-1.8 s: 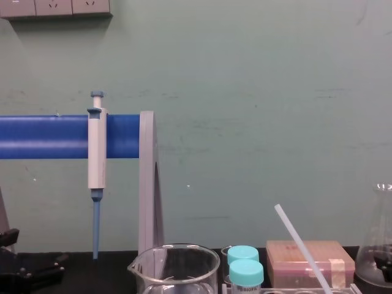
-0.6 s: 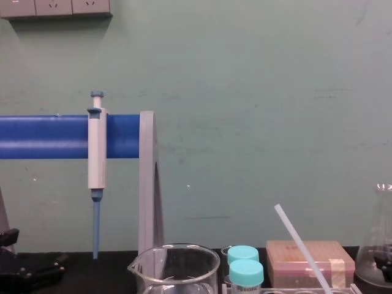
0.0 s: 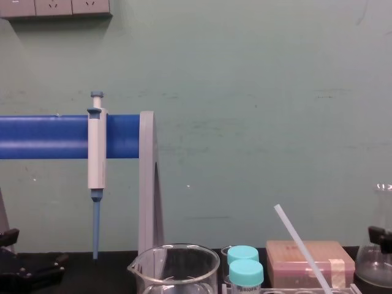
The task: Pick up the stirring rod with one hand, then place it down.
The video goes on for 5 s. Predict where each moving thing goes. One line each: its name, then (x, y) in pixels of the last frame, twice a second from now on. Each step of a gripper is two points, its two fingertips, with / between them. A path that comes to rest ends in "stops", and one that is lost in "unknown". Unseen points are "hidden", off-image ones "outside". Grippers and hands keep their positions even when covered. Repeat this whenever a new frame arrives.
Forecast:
white translucent stirring rod: (325, 287) (325, 287) (325, 287) (325, 287) (325, 287) (325, 287) (325, 285) (335, 256) (344, 187) (353, 109) (355, 82)
right black gripper: (371, 235)/(391, 225) (320, 227)/(353, 213) (296, 245)/(329, 226) (278, 258)/(309, 237) (281, 255)/(305, 239) (291, 250)/(302, 242) (295, 245)/(303, 241) (310, 210)/(317, 206) (327, 140)/(334, 138) (344, 64)/(351, 64) (350, 36)/(356, 37)

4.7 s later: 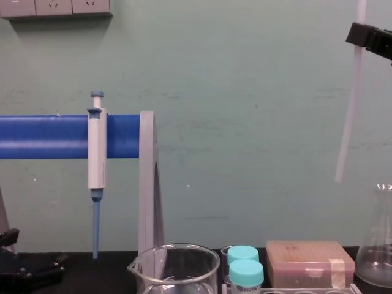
white translucent stirring rod: (356, 78) (354, 84) (352, 89) (353, 92) (353, 92) (353, 92) (352, 92) (351, 93) (351, 125) (356, 183) (354, 216)
right black gripper: (351, 33)/(357, 34) (349, 39)/(355, 40) (347, 44)/(353, 45) (347, 46)/(354, 47) (347, 46)/(354, 47) (347, 46)/(353, 47) (346, 47)/(353, 48) (346, 48)/(352, 49) (344, 80)/(351, 80) (347, 136)/(355, 134) (342, 170)/(351, 167)

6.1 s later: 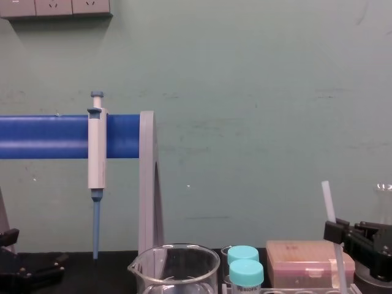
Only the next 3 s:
white translucent stirring rod: (342, 276) (343, 280) (334, 284) (328, 286) stops
right black gripper: (327, 230)/(337, 226) (326, 235)/(336, 231) (319, 237)/(334, 228) outside outside outside outside

